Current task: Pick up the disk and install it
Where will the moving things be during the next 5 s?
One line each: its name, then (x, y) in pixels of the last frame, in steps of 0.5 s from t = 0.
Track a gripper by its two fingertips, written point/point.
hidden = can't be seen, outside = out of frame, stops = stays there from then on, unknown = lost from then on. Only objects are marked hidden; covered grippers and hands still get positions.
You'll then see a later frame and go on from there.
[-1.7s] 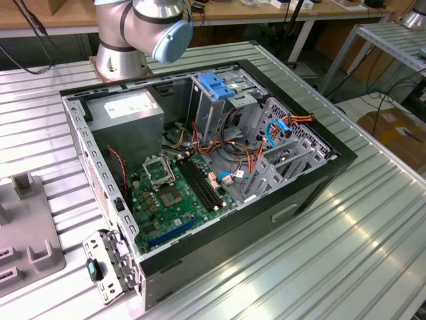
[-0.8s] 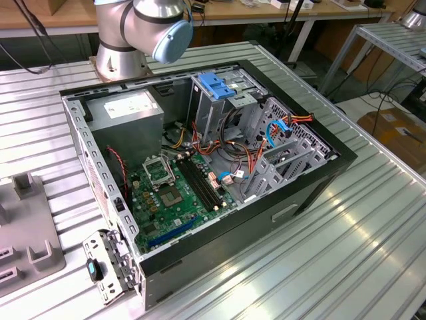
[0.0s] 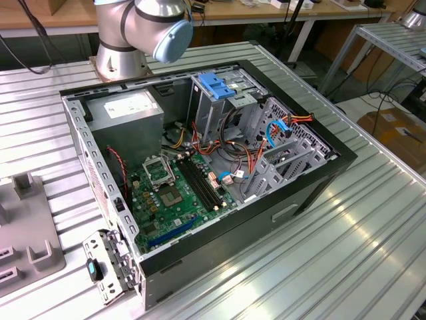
hard disk in blue caddy: hidden hidden hidden hidden hidden hidden (3, 106) (5, 101) (7, 95) (8, 90) (10, 83)

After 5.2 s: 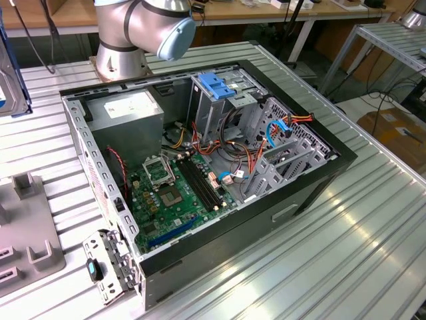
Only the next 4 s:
hard disk in blue caddy: (11, 80) (14, 73) (16, 68) (19, 65) (19, 64) (22, 62) (30, 60) (41, 59) (53, 58)
gripper: outside outside outside outside outside outside (10, 29)/(14, 39) (31, 27)/(35, 37) (50, 26)/(55, 35)

